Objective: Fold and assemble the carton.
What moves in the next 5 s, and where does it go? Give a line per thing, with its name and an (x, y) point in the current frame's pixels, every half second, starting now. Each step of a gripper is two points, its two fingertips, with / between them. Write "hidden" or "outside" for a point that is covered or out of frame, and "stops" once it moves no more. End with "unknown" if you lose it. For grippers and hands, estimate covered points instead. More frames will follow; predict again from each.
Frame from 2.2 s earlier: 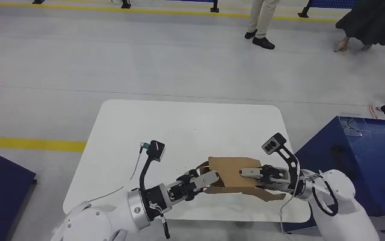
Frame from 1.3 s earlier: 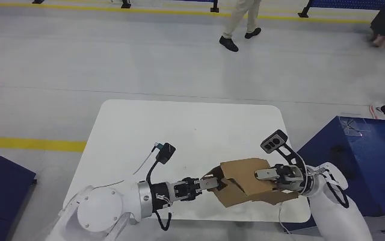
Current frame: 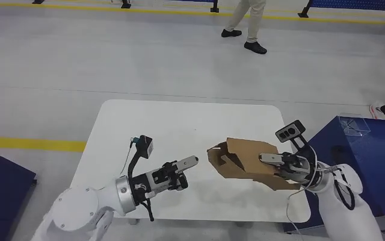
brown cardboard carton: (249, 162) (240, 177) (245, 177) (255, 167) (256, 171) (252, 178) (247, 181) (243, 182) (239, 182) (246, 180) (252, 178)
robot's left gripper: (188, 176)/(196, 158) (200, 193)/(221, 183) (204, 191)/(228, 179) (191, 173)/(202, 158) (194, 182)/(216, 173) (196, 179)/(218, 171) (199, 180)/(224, 170) (192, 177)/(218, 167) (198, 180)/(227, 168) (193, 175)/(218, 164) (197, 183)/(225, 175)
robot's right gripper: (258, 157)/(258, 157) (247, 173)/(246, 173) (249, 170)/(249, 170) (270, 150)/(269, 150) (262, 158)/(261, 158) (259, 164)/(258, 164) (254, 164)/(254, 165) (243, 172)/(242, 172) (243, 176)/(243, 176) (256, 157)/(256, 157) (252, 166)/(252, 167)

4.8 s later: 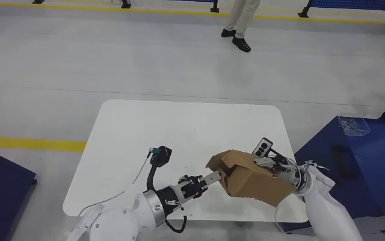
brown cardboard carton: (251, 178) (252, 179) (248, 184) (245, 188) (246, 192) (247, 193) (249, 183) (245, 166) (241, 150) (235, 168) (219, 168)
robot's left gripper: (194, 182)/(221, 173) (197, 180)/(223, 172) (163, 167)/(180, 153) (186, 184)/(211, 176) (193, 192)/(222, 187) (199, 192)/(231, 187) (183, 174)/(206, 165) (179, 170)/(199, 162) stops
robot's right gripper: (254, 162)/(253, 163) (254, 163)/(254, 163) (247, 159)/(246, 159) (241, 168)/(241, 169) (238, 173)/(238, 174) (238, 176)/(237, 177) (246, 166)/(246, 166) (247, 164)/(247, 165) (237, 139)/(237, 140) (245, 187)/(245, 187) (230, 175)/(222, 172)

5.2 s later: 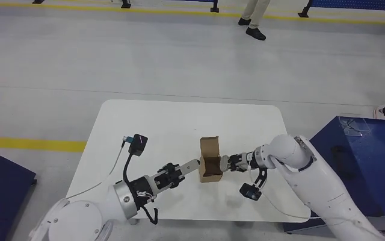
robot's left gripper: (179, 170)/(199, 162) (179, 170)/(199, 162) (179, 170)/(199, 162) (164, 174)/(196, 164) (171, 173)/(205, 164) (172, 173)/(205, 165) (174, 173)/(207, 165) (177, 172)/(209, 165) (175, 172)/(208, 165) stops
robot's right gripper: (231, 170)/(219, 164) (253, 124)/(253, 124) (266, 116)/(253, 129) (271, 110)/(252, 144) (267, 114)/(259, 147) (243, 140)/(257, 166) (232, 155)/(251, 178) (221, 160)/(244, 179) (213, 162)/(237, 179) stops

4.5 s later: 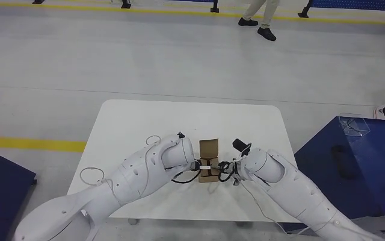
brown cardboard carton: (209, 165) (208, 165) (208, 165) (208, 165) (208, 165) (208, 165) (208, 162) (209, 157) (209, 152) (204, 161) (203, 166)
robot's left gripper: (173, 173)/(205, 166) (174, 172)/(206, 165) (178, 160)/(212, 155) (184, 149)/(217, 145) (191, 137)/(218, 144) (190, 141)/(207, 153) (195, 146)/(211, 157) (205, 146)/(206, 147) (204, 139)/(204, 139) (195, 147)/(199, 149) (195, 154)/(212, 170)
robot's right gripper: (211, 164)/(236, 180) (210, 161)/(236, 178) (219, 151)/(240, 174) (223, 148)/(241, 172) (232, 145)/(246, 172) (232, 145)/(246, 172) (232, 145)/(246, 172) (232, 145)/(246, 172) (233, 142)/(246, 169) (228, 143)/(242, 170) (228, 142)/(243, 168)

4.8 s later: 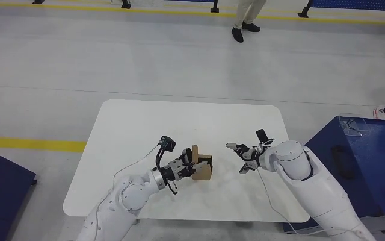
robot's left gripper: (193, 152)/(208, 164) (199, 156)/(217, 172) (201, 155)/(219, 171) (201, 156)/(219, 172) (200, 155)/(217, 171) (200, 155)/(217, 171) (201, 156)/(218, 172) (205, 156)/(221, 173) (206, 154)/(222, 170) stops
robot's right gripper: (227, 143)/(242, 169) (226, 147)/(245, 170) (219, 156)/(242, 176) (216, 156)/(240, 175) (216, 156)/(240, 175) (214, 157)/(238, 176) (212, 159)/(236, 177) (215, 154)/(238, 173) (213, 159)/(237, 176) (208, 161)/(233, 177) (205, 162)/(230, 178)

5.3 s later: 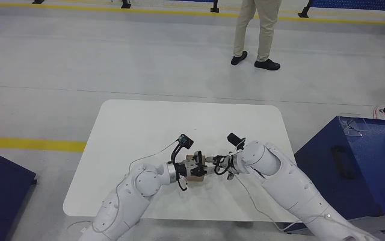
brown cardboard carton: (196, 168) (195, 168) (195, 168) (195, 168) (195, 168) (195, 168) (196, 167) (196, 166) (197, 164) (198, 157) (199, 154)
robot's left gripper: (204, 156)/(220, 170) (202, 152)/(218, 168) (202, 146)/(229, 170) (179, 164)/(214, 178) (180, 168)/(213, 178) (181, 165)/(214, 174) (181, 164)/(214, 172) (182, 162)/(214, 170) (183, 161)/(212, 167) (188, 160)/(207, 164) (182, 147)/(197, 148)
robot's right gripper: (205, 158)/(230, 175) (210, 152)/(233, 172) (223, 138)/(239, 162) stops

